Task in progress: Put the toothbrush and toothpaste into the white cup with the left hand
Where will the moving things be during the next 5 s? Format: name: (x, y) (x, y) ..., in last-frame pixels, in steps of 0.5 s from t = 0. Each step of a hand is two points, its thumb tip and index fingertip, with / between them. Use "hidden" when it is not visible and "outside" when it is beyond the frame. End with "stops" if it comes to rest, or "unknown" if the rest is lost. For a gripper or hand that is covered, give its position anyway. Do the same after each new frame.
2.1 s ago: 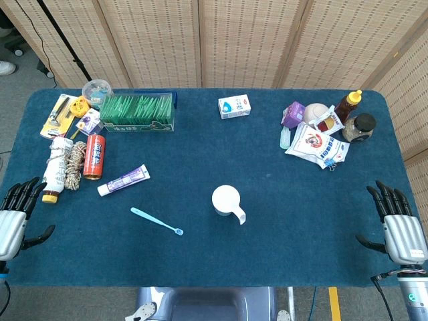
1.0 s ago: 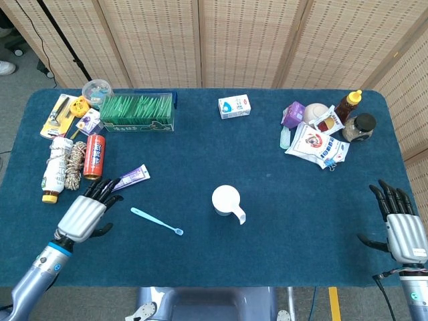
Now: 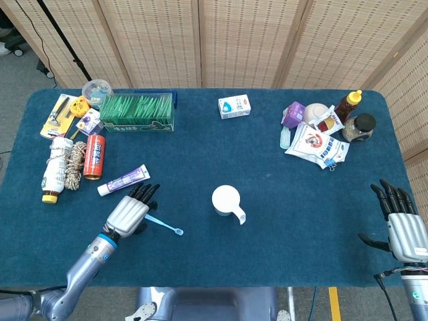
light blue toothbrush: (157, 221) (157, 221) (158, 221) (157, 220) (152, 213) (163, 205) (178, 202) (215, 205) (228, 203) (234, 203) (235, 200)
left robot hand: (146, 225)/(156, 207) (153, 225)/(163, 211) (158, 226)/(167, 213) (158, 225)/(165, 215) (154, 216)/(158, 210) (165, 209)/(166, 203) (178, 206)/(179, 199) (216, 209)/(216, 201) (231, 207)/(233, 197) (242, 206)/(247, 192) (223, 196)/(229, 162)

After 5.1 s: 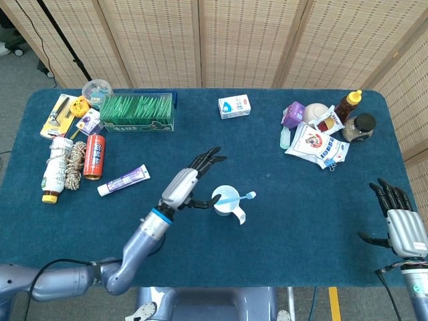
purple toothpaste tube: (124, 181) (124, 181) (124, 181) (124, 181) (124, 181) (126, 183) (130, 190) stops
left robot hand: (220, 195)/(226, 158) (140, 194)/(150, 157) (114, 190)/(123, 156) (121, 193)/(131, 160) (131, 200)/(141, 168) (140, 211)/(151, 178) (146, 221)/(161, 189) (132, 203)/(145, 171) (136, 204)/(150, 174) (141, 204)/(153, 183) (142, 203)/(152, 184)
right robot hand: (358, 233)/(369, 183) (354, 236)/(363, 185) stops

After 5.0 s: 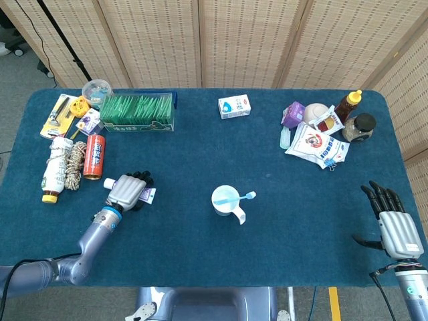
purple toothpaste tube: (130, 190) (128, 192) (132, 190) (141, 182) (166, 179) (204, 184) (226, 187) (232, 191) (234, 194) (227, 199) (223, 203)
left robot hand: (142, 203)/(152, 184) (143, 202)/(150, 186) (148, 198)/(153, 182) (157, 189)/(160, 171) (180, 185)/(181, 167) (212, 191)/(215, 171) (234, 194)/(236, 174) (242, 196)/(242, 177) (244, 198)/(247, 174) (237, 195)/(240, 157) (216, 185)/(215, 140)

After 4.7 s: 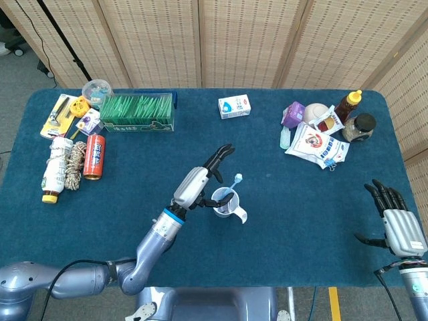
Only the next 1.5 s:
light blue toothbrush: (229, 190) (233, 199) stops
left robot hand: (233, 193)/(234, 149) (192, 182)/(191, 137) (103, 189)/(104, 147) (43, 226)/(37, 185)

